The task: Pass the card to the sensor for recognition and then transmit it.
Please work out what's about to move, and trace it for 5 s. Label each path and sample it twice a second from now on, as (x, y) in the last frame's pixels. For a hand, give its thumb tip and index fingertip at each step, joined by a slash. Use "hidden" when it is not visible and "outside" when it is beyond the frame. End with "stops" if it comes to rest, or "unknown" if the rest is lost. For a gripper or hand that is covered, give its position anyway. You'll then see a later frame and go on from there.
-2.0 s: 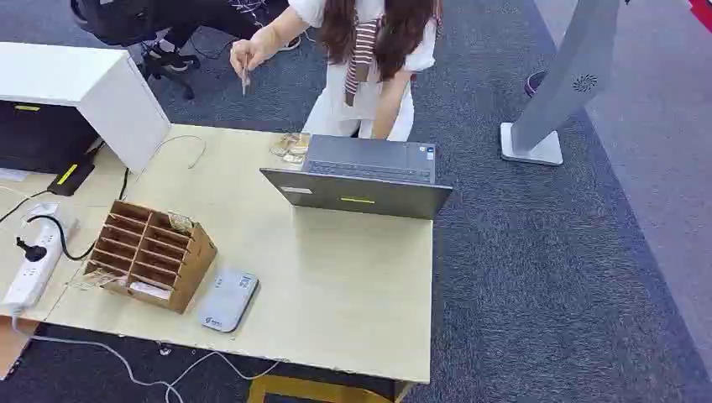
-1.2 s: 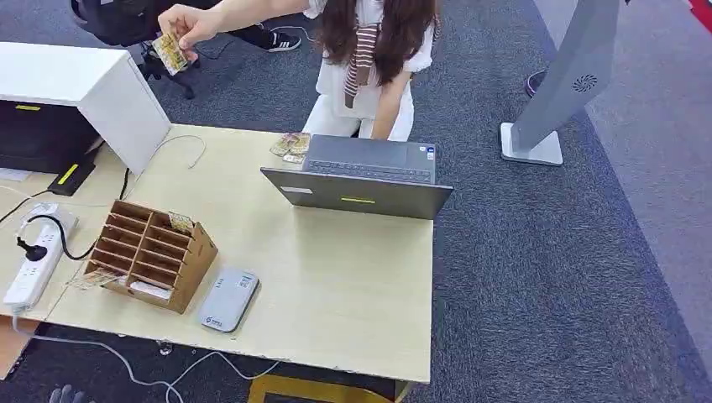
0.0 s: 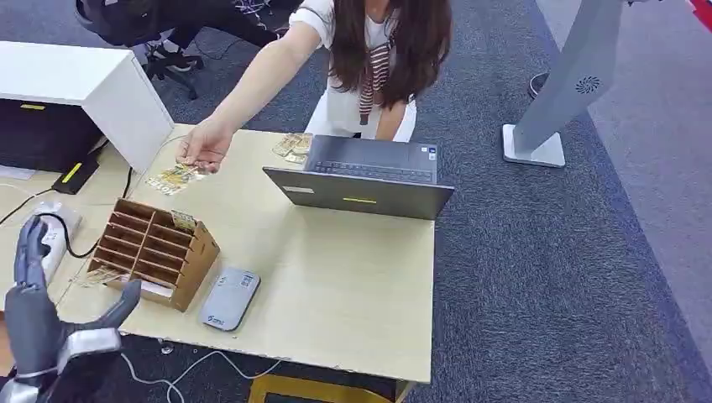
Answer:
yellow printed card: (175, 178) (159, 170) (163, 154) (156, 170) (156, 173) (163, 174) (174, 176) (205, 225) (219, 263) (217, 275) (213, 281)
robot hand: (136, 283)/(40, 219) (139, 168)/(117, 98) (142, 183)/(128, 118) (144, 190)/(134, 125) (151, 185)/(149, 150) (161, 181)/(163, 164) (172, 181)/(174, 167) (204, 230)/(206, 216) (216, 265)/(218, 250) (214, 278)/(217, 263) (211, 287)/(215, 272)
woman's hand: (187, 163)/(182, 163) (167, 155)/(162, 156) (163, 141)/(158, 142) (162, 154)/(154, 153) (162, 159)/(154, 157) (208, 145)/(202, 147) (283, 121)/(280, 130) outside outside outside outside
seated bystander's hand: outside outside outside outside (199, 11)/(194, 21) (198, 21)/(193, 30) (195, 38)/(193, 46) (195, 43)/(192, 51) stops

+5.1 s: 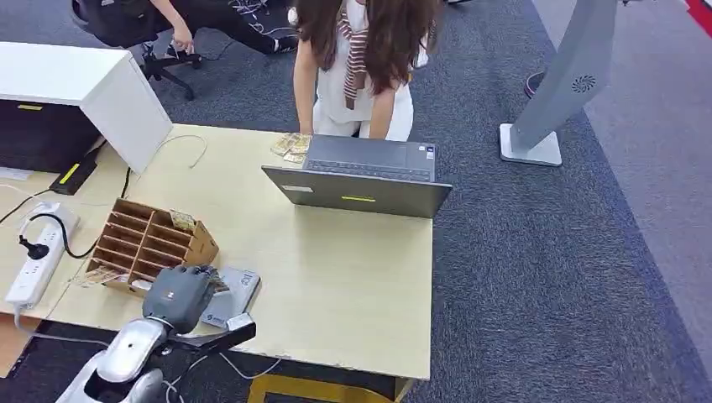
yellow printed card: (212, 283) (198, 209) (184, 135) (186, 140) (212, 140) (244, 139) (275, 138) (281, 142) stops
robot hand: (210, 288)/(215, 274) (196, 215)/(199, 199) (182, 141)/(182, 125) (182, 145)/(182, 129) (163, 196)/(159, 166) (140, 258)/(129, 212) (116, 320)/(99, 257) (68, 341)/(47, 275) (50, 346)/(28, 279) (56, 340)/(33, 275) (99, 311)/(80, 249)
woman's hand: outside outside (187, 121)/(190, 140) (190, 135)/(192, 148) (213, 135)/(212, 144) (241, 131)/(237, 137) (269, 128)/(262, 130) (272, 124)/(264, 125) outside outside outside

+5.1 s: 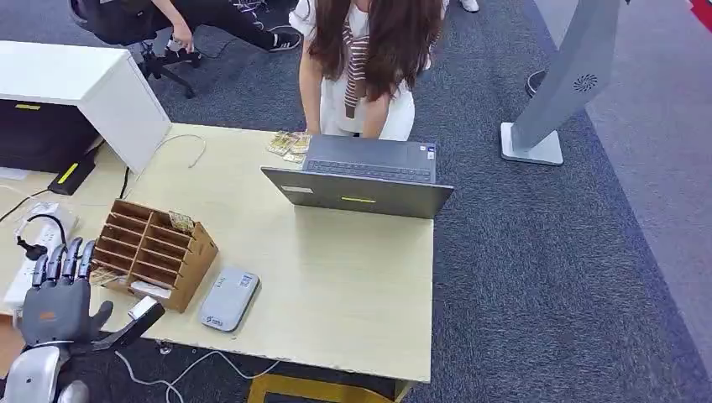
beige printed card: (99, 277) (99, 277) (99, 277) (99, 277) (99, 277) (99, 277) (99, 277) (99, 277) (101, 274) (105, 268) (114, 236)
robot hand: (109, 304)/(91, 243) (105, 303)/(88, 242) (97, 307)/(80, 246) (93, 309)/(76, 248) (97, 304)/(80, 243) (93, 299)/(77, 239) (91, 296)/(75, 234) (97, 292)/(84, 236) (96, 280)/(93, 254) (97, 275)/(97, 262) (105, 241)/(103, 228)

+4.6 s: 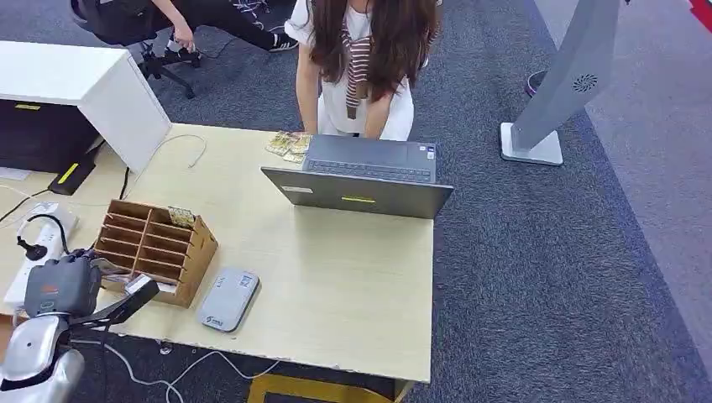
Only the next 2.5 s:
beige printed card: (106, 267) (116, 229) (127, 190) (149, 165) (179, 148) (204, 135)
robot hand: (97, 274)/(98, 262) (107, 233)/(105, 220) (116, 192)/(112, 178) (135, 176)/(127, 149) (160, 177)/(146, 128) (180, 177)/(162, 111)
woman's hand: outside outside (181, 119)/(178, 151) (184, 121)/(179, 146) (187, 124)/(181, 138) (190, 126)/(182, 131)

